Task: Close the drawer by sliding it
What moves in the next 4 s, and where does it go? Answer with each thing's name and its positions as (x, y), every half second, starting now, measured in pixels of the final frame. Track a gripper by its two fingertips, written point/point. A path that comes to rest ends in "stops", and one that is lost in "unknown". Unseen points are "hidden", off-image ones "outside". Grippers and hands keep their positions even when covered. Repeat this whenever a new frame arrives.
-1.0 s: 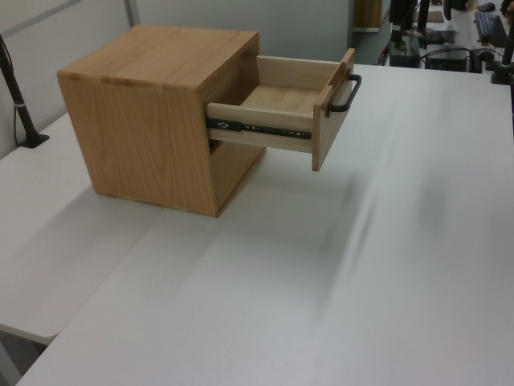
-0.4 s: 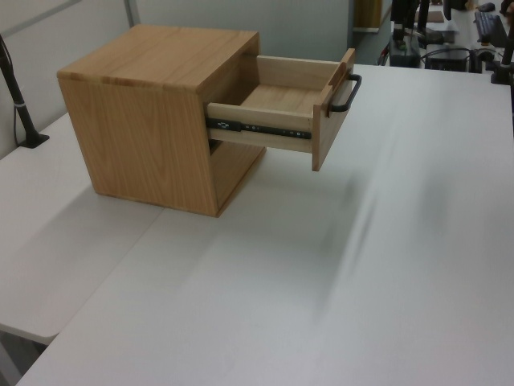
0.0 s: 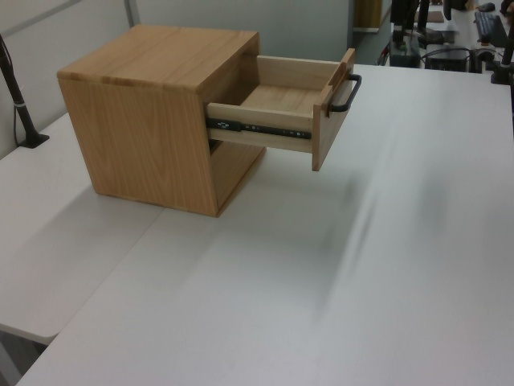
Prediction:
wooden drawer with black handle: (284, 109) (284, 109) (282, 108) (268, 106) (228, 101) (193, 97) (188, 97) stops
gripper: (409, 30)/(398, 42) (402, 46)/(396, 55) (381, 90)/(381, 90) (341, 105)/(341, 105) (293, 92)/(293, 92) (249, 91)/(249, 91) (252, 77)/(252, 77) (345, 80)/(342, 84) (386, 60)/(374, 73)

